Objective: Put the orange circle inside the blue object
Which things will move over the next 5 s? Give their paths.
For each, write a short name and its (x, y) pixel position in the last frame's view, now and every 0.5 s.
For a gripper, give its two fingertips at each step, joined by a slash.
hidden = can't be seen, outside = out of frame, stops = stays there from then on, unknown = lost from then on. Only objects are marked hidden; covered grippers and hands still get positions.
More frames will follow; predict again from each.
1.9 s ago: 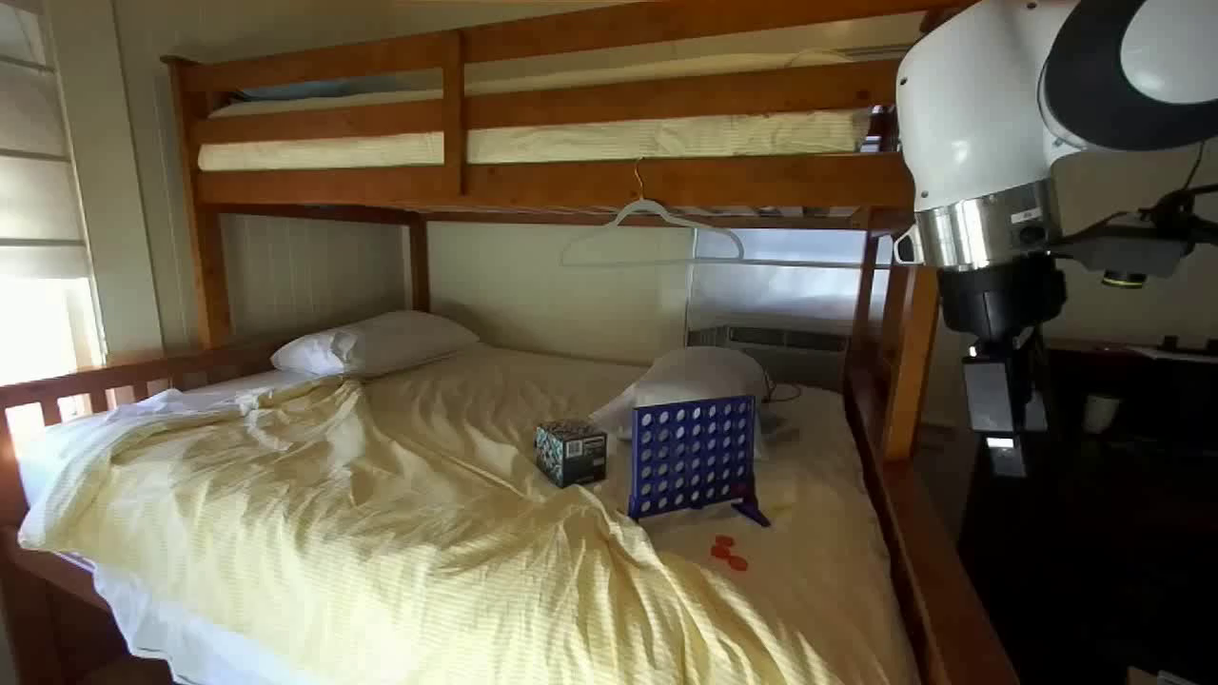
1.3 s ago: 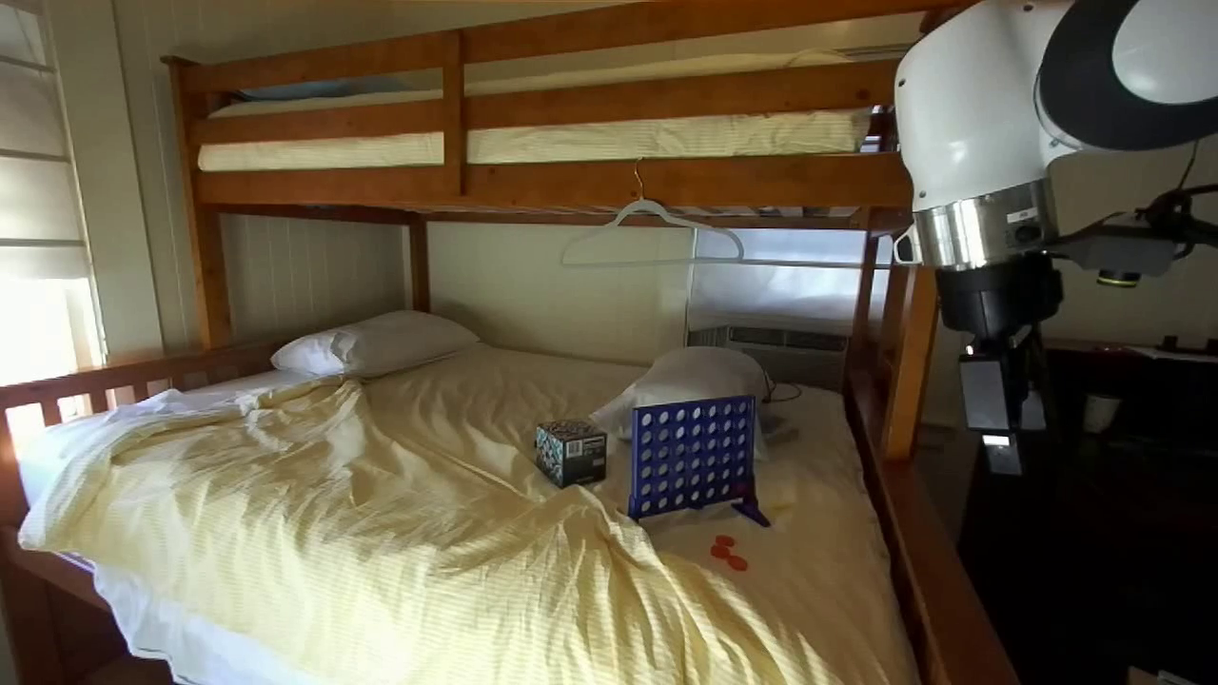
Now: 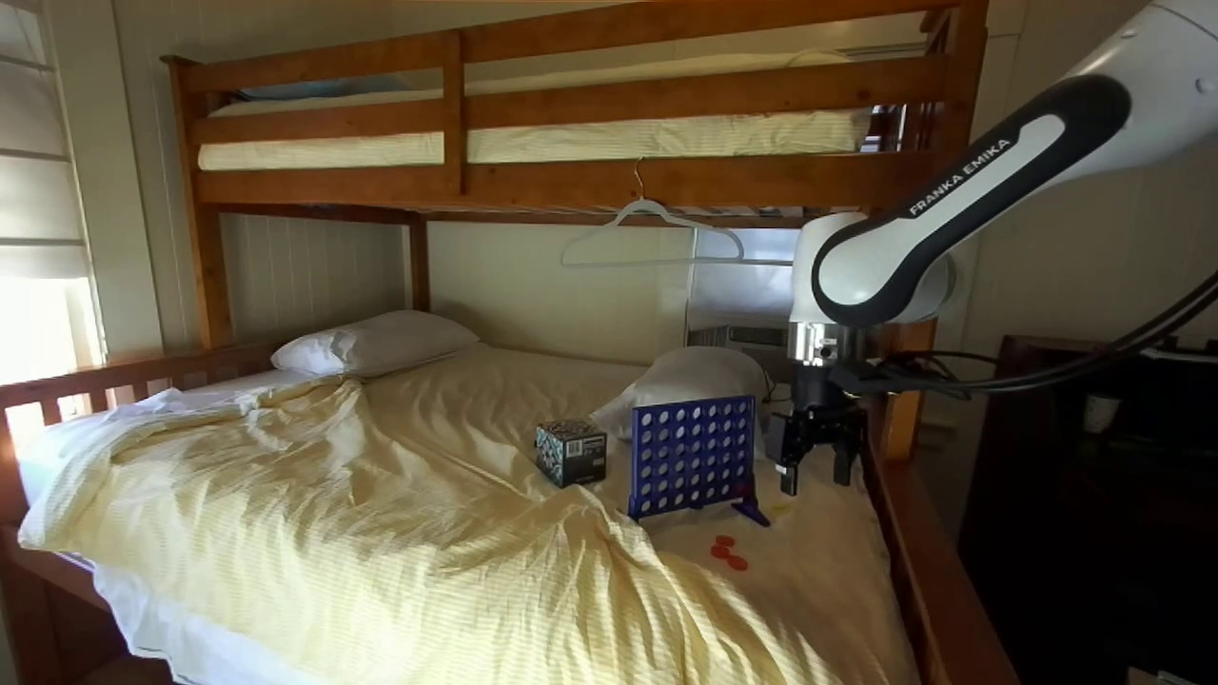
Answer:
gripper: (840, 482)/(791, 492) (827, 483)/(779, 490) (797, 501)/(751, 509) (783, 512)/(736, 522) (769, 528)/(718, 540) (775, 538)/(726, 553) (772, 550)/(737, 563) (769, 547)/(729, 563) (761, 549)/(727, 564) (757, 550)/(722, 565) (746, 557)/(731, 564)

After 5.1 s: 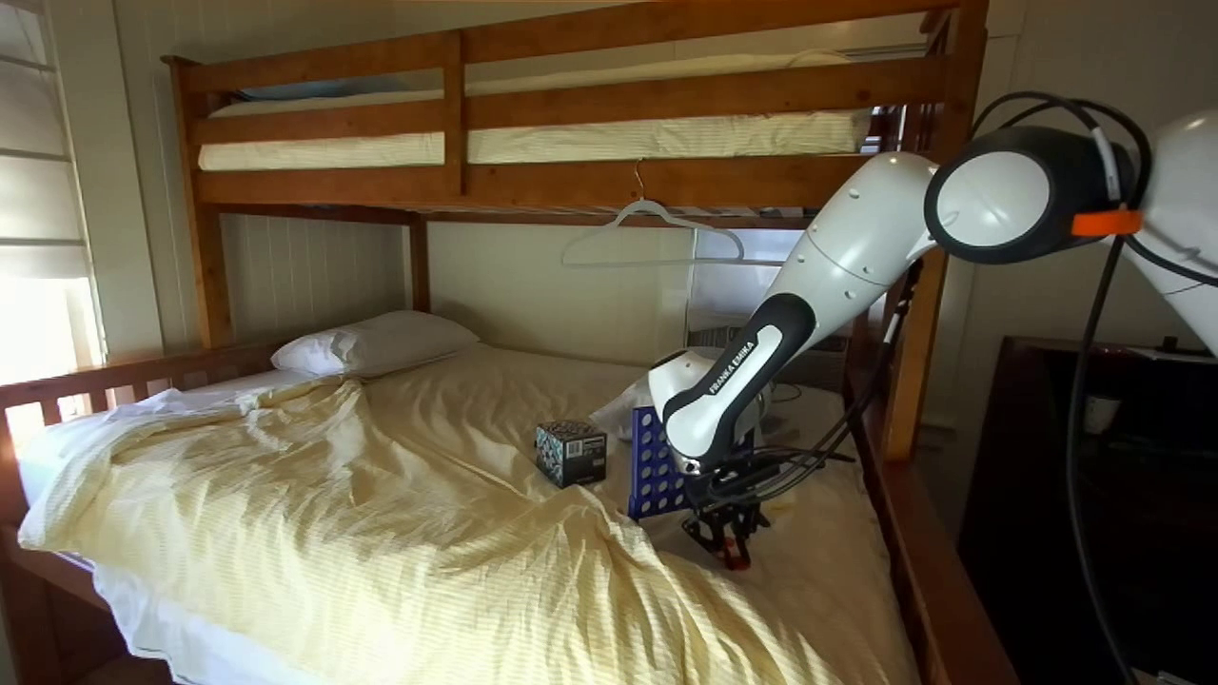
gripper: (747, 558)/(733, 565) (746, 561)/(744, 562) (745, 557)/(744, 557) (739, 549)/(738, 550) (741, 555)/(733, 560) (752, 550)/(719, 566) (763, 543)/(719, 568) stops

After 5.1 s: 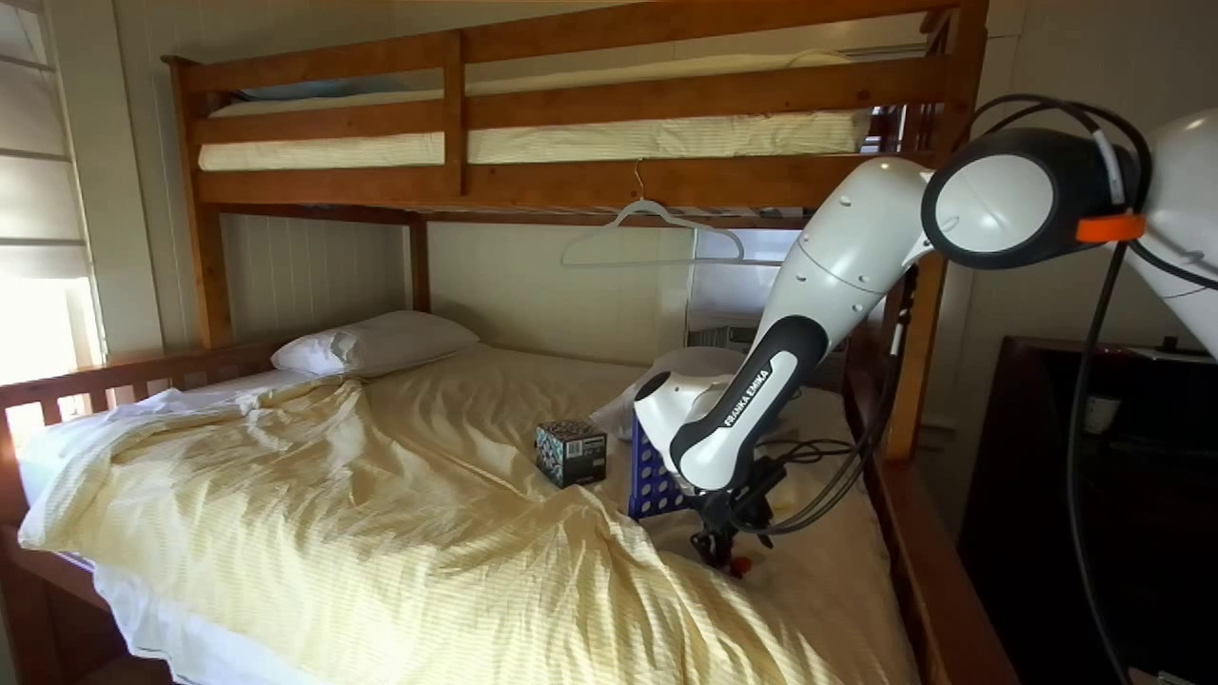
orange disc: (738, 563) (744, 563) (744, 563) (744, 563) (744, 563) (744, 562) (743, 560) (745, 560) (750, 561) (753, 557) (765, 540)
gripper: (767, 544)/(738, 572) (759, 555)/(746, 568) (761, 553)/(745, 569) (770, 540)/(741, 570) (767, 543)/(741, 570) (762, 547)/(740, 569) (753, 547)/(737, 563) (749, 551)/(740, 560) (747, 556)/(744, 559) (748, 549)/(744, 552) (761, 534)/(756, 535)

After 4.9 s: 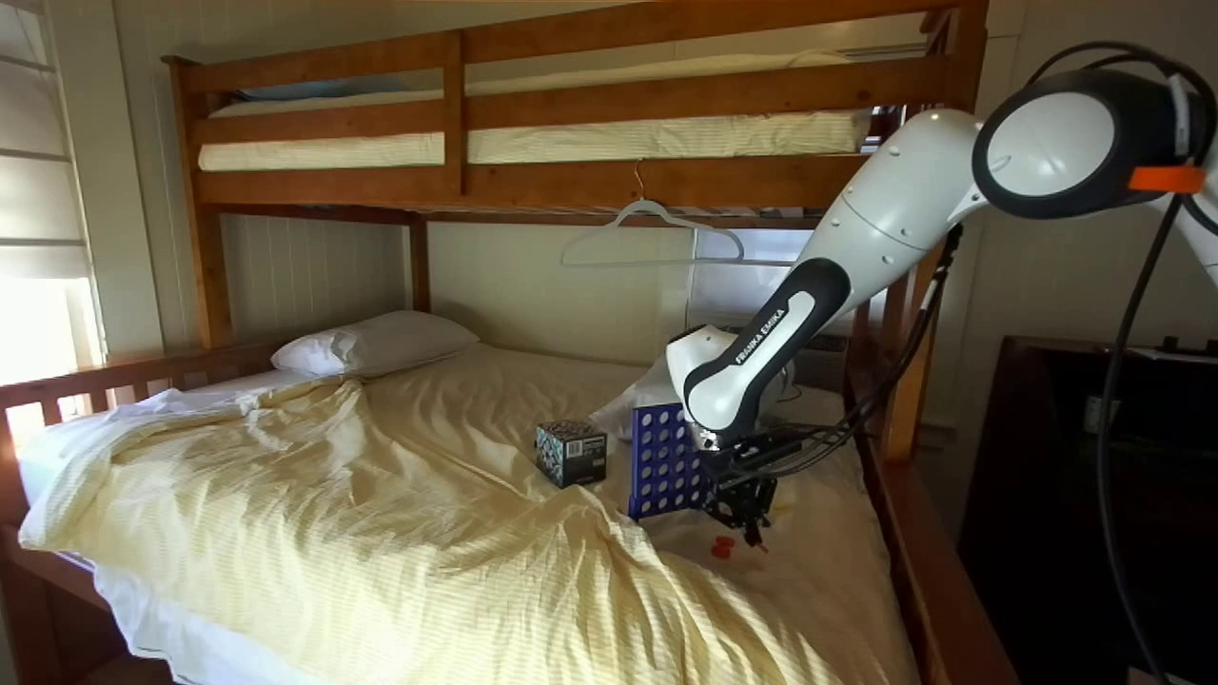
orange disc: (761, 546) (773, 521) (780, 483) (793, 439) (791, 425) (789, 401) (776, 390) (763, 383) (756, 387) stops
gripper: (757, 539)/(753, 541) (770, 513)/(765, 514) (777, 476)/(772, 475) (794, 431)/(789, 429) (794, 423)/(789, 421) (794, 393)/(790, 390) (777, 376)/(774, 373) (765, 374)/(762, 372) (758, 379)/(755, 376) stops

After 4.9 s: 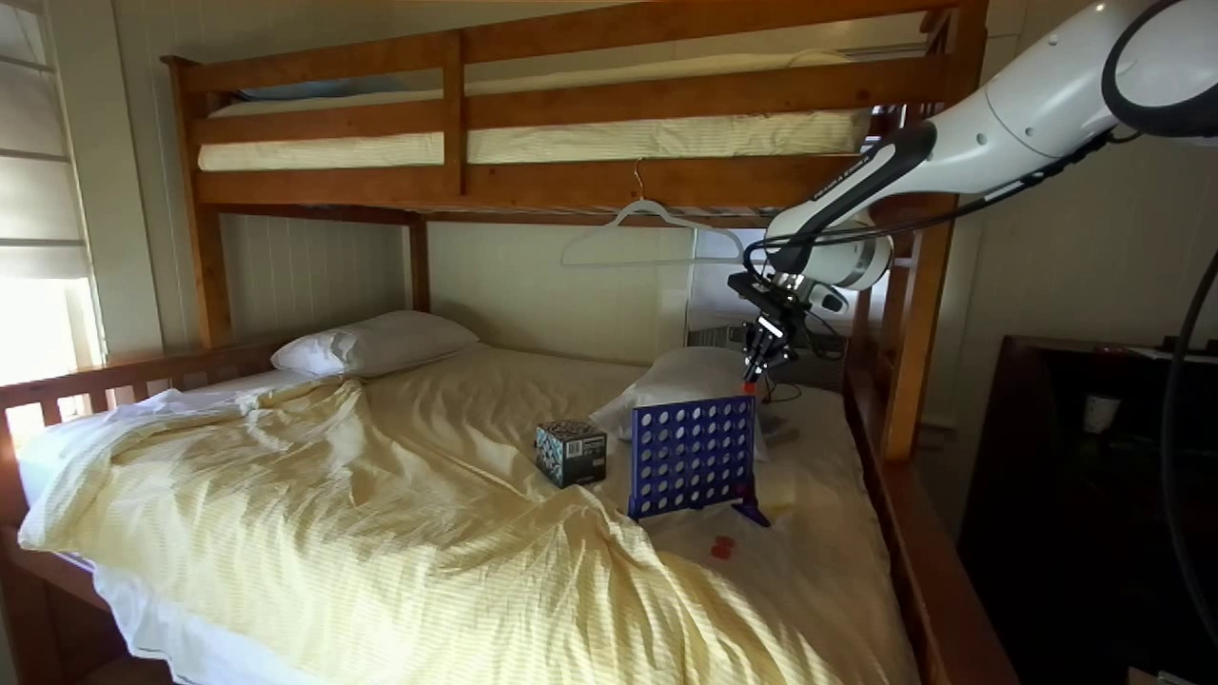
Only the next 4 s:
orange disc: (748, 388) (745, 390) (742, 392) (742, 398) (740, 431) (737, 481) stops
gripper: (752, 381)/(749, 379) (749, 382)/(746, 380) (745, 384)/(743, 382) (744, 388)/(742, 386) (747, 392)/(737, 383) (759, 397)/(731, 374) (800, 409)/(753, 391) (822, 419)/(768, 411) (830, 425)/(780, 430)

